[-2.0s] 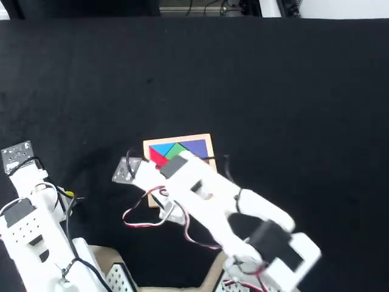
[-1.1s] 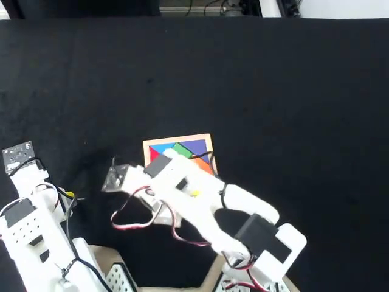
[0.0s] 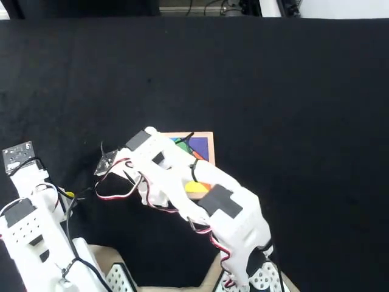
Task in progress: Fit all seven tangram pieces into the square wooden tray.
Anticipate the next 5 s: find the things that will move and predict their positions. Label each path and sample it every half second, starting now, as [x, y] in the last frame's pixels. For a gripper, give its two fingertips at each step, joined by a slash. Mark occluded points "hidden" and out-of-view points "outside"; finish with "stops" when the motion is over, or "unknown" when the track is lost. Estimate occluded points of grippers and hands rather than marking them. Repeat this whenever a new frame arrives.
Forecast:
wooden tray with tangram pieces: [181, 165] [184, 157] [185, 156] [185, 156] [184, 155] [183, 154] [180, 153] stops
left gripper: [74, 194]/[72, 198] [74, 194]/[72, 198] [74, 194]/[72, 198] [74, 194]/[72, 198] [74, 194]/[72, 198] [77, 190]/[75, 194] [83, 182]/[81, 186] [88, 175]/[86, 179] [107, 157]/[108, 161] [91, 150]/[95, 153] [101, 151]/[103, 155]
right gripper: [159, 196]/[156, 200] [158, 187]/[156, 191] [176, 184]/[173, 189] [194, 178]/[191, 182] [203, 178]/[200, 182] [206, 173]/[202, 177] [208, 164]/[205, 168] [210, 155]/[207, 159] [262, 138]/[257, 140] [267, 150]/[262, 151] [257, 160]/[253, 161]

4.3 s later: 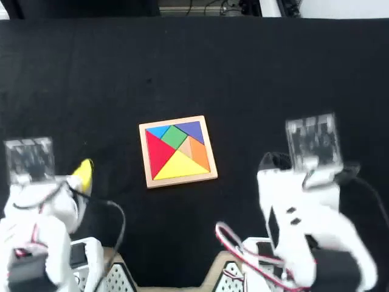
left gripper: [89, 159]/[92, 162] [95, 136]/[98, 140] [109, 174]/[111, 177] [113, 190]/[114, 193] [110, 192]/[112, 195] [108, 194]/[109, 197] stops
right gripper: [272, 153]/[267, 154] [259, 145]/[255, 145] [254, 182]/[250, 183] [252, 197]/[247, 198] stops

